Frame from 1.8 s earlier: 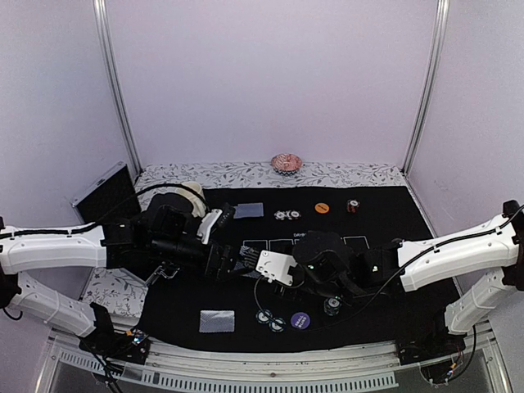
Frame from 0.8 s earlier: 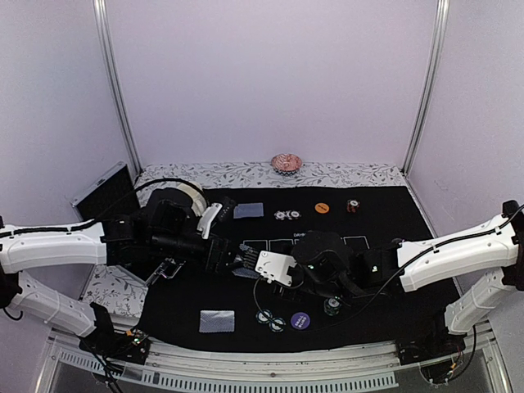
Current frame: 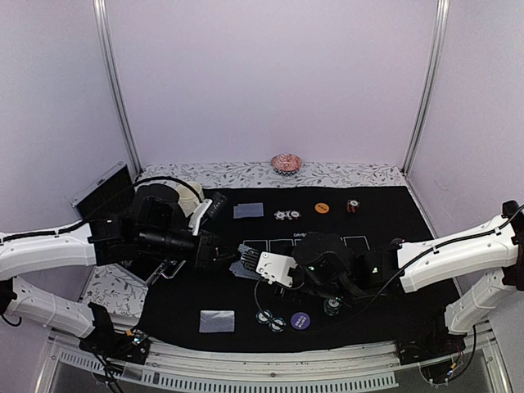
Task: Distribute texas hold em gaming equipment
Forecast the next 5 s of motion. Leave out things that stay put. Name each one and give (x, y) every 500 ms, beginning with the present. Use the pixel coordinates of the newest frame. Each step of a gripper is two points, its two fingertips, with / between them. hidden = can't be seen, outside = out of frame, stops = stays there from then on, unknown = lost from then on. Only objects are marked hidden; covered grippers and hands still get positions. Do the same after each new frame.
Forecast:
deck of blue-backed playing cards: (249, 263) (249, 263) (252, 264) (256, 263) (264, 261) (272, 258) (275, 257) (274, 255) (272, 253) (266, 255) (260, 256)
blue-backed playing card: (246, 261) (246, 261) (247, 262) (245, 258) (240, 230) (240, 197) (251, 206) stops
blue-backed playing card: hidden hidden hidden hidden hidden (272, 258) (275, 257) (274, 255) (272, 253) (266, 255) (260, 256)
robot's left gripper: (236, 254)/(241, 256) (240, 258)/(242, 259) (240, 258)/(240, 258) (237, 256)/(237, 256) (224, 232)/(224, 232) (234, 184)/(234, 184) (247, 204)/(247, 204) (241, 201)/(250, 199) (240, 175)/(257, 175) (232, 230)/(246, 236) (246, 250)/(257, 256)
robot's right gripper: (261, 279)/(269, 257) (261, 279)/(269, 257) (264, 279)/(271, 257) (269, 279)/(277, 257) (277, 274)/(285, 253) (284, 272)/(294, 252) (287, 272)/(296, 251) (289, 272)/(299, 251) (286, 268)/(296, 247) (278, 269)/(287, 248) (269, 272)/(278, 250)

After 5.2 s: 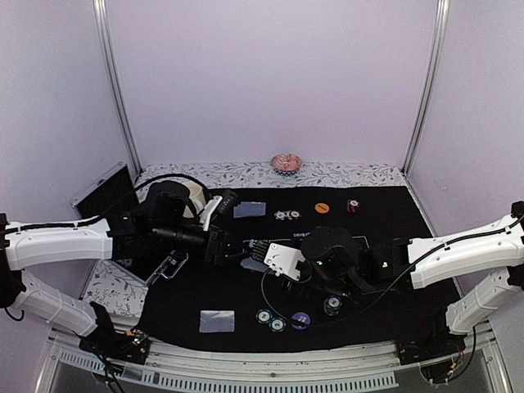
deck of blue-backed playing cards: (256, 257) (256, 257) (256, 257) (256, 257) (256, 257) (256, 257) (257, 257) (261, 259) (268, 257) (273, 252) (274, 251)
blue-backed playing card: (256, 256) (256, 256) (256, 256) (256, 256) (256, 256) (256, 255) (256, 255) (257, 255) (249, 254) (230, 272) (217, 309)
robot's left gripper: (244, 248)/(253, 253) (241, 248)/(251, 254) (250, 248)/(261, 253) (250, 247)/(258, 252) (247, 248)/(254, 253) (245, 249)/(249, 252) (249, 256)/(250, 256) (246, 253)/(246, 253) (235, 245)/(235, 245) (208, 270)/(208, 270) (202, 311)/(202, 311)
robot's right gripper: (269, 272)/(278, 250) (270, 272)/(279, 249) (270, 272)/(279, 249) (270, 272)/(279, 249) (270, 272)/(279, 249) (270, 272)/(279, 249) (271, 272)/(280, 250) (275, 274)/(284, 252) (281, 271)/(291, 249) (286, 266)/(297, 245) (286, 266)/(297, 245)

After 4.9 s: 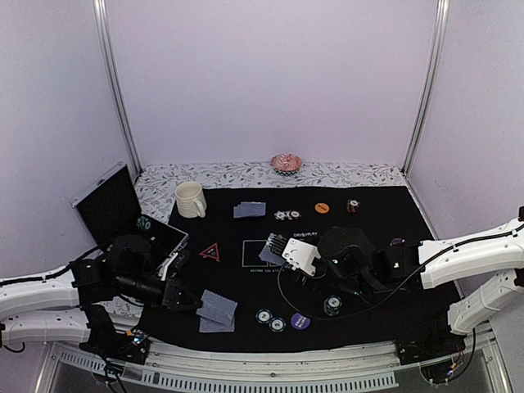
deck of blue-backed playing cards: (274, 251) (274, 251) (273, 251) (256, 256) (248, 260) stops
blue-backed clubs playing card: (274, 251) (274, 251) (273, 251) (256, 256) (248, 260) stops
robot's left gripper: (202, 306)/(202, 306) (201, 313)/(202, 312) (195, 277)/(207, 278) (227, 252)/(244, 258) (242, 252)/(254, 257) (239, 250)/(248, 254) (244, 253)/(256, 258) (243, 251)/(252, 255) (240, 253)/(247, 256) (241, 256)/(246, 259) (235, 256)/(241, 259)
robot's right gripper: (286, 266)/(297, 245) (286, 266)/(297, 245) (285, 265)/(296, 244) (269, 271)/(277, 249) (262, 274)/(270, 252) (262, 274)/(270, 251) (263, 274)/(271, 252) (265, 274)/(273, 252) stops

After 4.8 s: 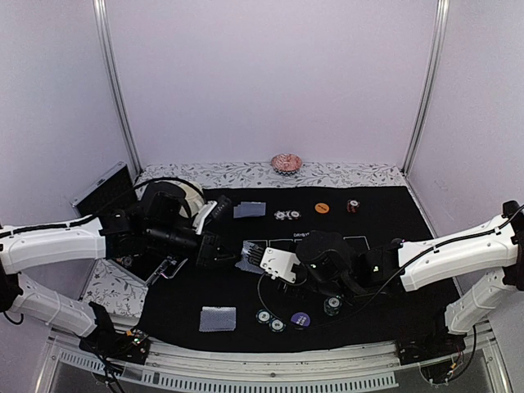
robot's left gripper: (237, 256)/(242, 259) (239, 260)/(243, 261) (243, 261)/(243, 261) (238, 260)/(238, 260) (236, 260)/(241, 263) (244, 255)/(252, 257) (246, 251)/(254, 254) (243, 249)/(247, 251) (244, 256)/(252, 259) (247, 259)/(250, 260) (245, 258)/(247, 259)

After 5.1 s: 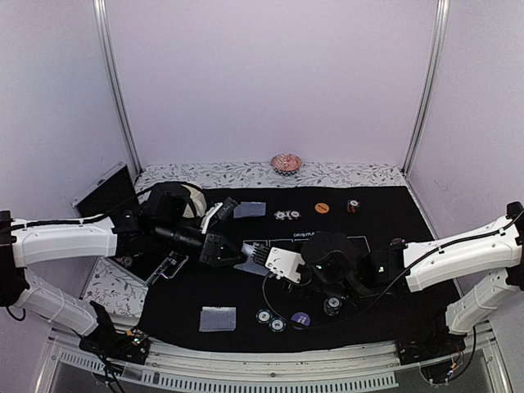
deck of blue-backed playing cards: (257, 260) (257, 260) (257, 260) (258, 259) (259, 258) (265, 254) (274, 249) (277, 247) stops
blue-backed clubs playing card: (253, 260) (250, 260) (248, 260) (244, 257) (228, 226) hidden hidden hidden (253, 250) stops
blue-backed playing card: hidden hidden hidden hidden (259, 258) (264, 254) (273, 249) (277, 247) stops
robot's left gripper: (244, 259)/(246, 259) (240, 259)/(242, 259) (238, 259)/(238, 259) (231, 255)/(231, 255) (215, 230)/(215, 230) (207, 183)/(207, 183) (233, 219)/(233, 219) (247, 259)/(247, 259) (250, 268)/(250, 268) (255, 264)/(255, 264) (254, 259)/(257, 264)
robot's right gripper: (271, 273)/(280, 251) (271, 273)/(280, 251) (271, 273)/(280, 251) (272, 272)/(281, 250) (275, 272)/(284, 251) (279, 270)/(288, 248) (287, 266)/(297, 243) (290, 264)/(301, 242) stops

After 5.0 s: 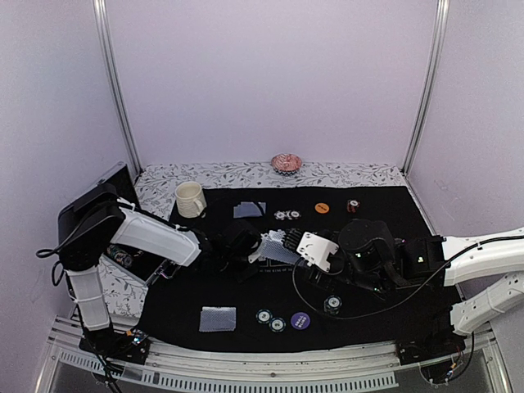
deck of blue-backed playing cards: (281, 247) (282, 247) (282, 248) (283, 249) (283, 250) (282, 250) (276, 254) stops
blue-backed playing card: (280, 247) (282, 247) (282, 248) (283, 249) (283, 250) (282, 250) (275, 254) (270, 253) (269, 253) stops
robot's left gripper: (252, 257)/(257, 264) (242, 256)/(248, 266) (233, 255)/(249, 272) (233, 250)/(248, 263) (229, 248)/(244, 261) (224, 246)/(240, 260) (244, 210)/(263, 223) (256, 239)/(271, 248) (255, 241)/(265, 247) (258, 245)/(262, 247) (258, 243)/(258, 243)
robot's right gripper: (294, 264)/(305, 241) (294, 264)/(305, 242) (294, 264)/(305, 242) (296, 266)/(306, 244) (296, 266)/(306, 244) (296, 267)/(306, 244) (289, 269)/(299, 247) stops

